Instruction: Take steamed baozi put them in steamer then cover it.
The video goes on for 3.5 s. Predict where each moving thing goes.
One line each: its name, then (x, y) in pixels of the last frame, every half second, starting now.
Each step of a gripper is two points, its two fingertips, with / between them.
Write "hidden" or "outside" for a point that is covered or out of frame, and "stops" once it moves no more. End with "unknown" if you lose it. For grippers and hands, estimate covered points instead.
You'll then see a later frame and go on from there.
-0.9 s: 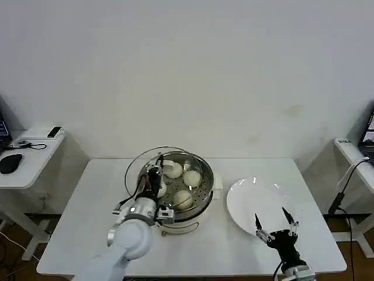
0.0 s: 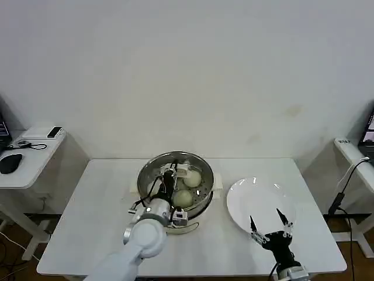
robot's left gripper: (180, 163)/(180, 163) (179, 163)/(179, 163) (178, 156)/(179, 171) (173, 159)/(175, 174) (169, 167)/(174, 183) (120, 181)/(140, 193) (87, 211)/(112, 212) (79, 225)/(104, 223)
robot's right gripper: (253, 213)/(275, 207) (251, 214)/(274, 208) (250, 214)/(272, 208) (250, 215)/(272, 208) (249, 216)/(271, 209) (243, 216)/(264, 209) (240, 220)/(260, 212) (235, 222)/(256, 215)

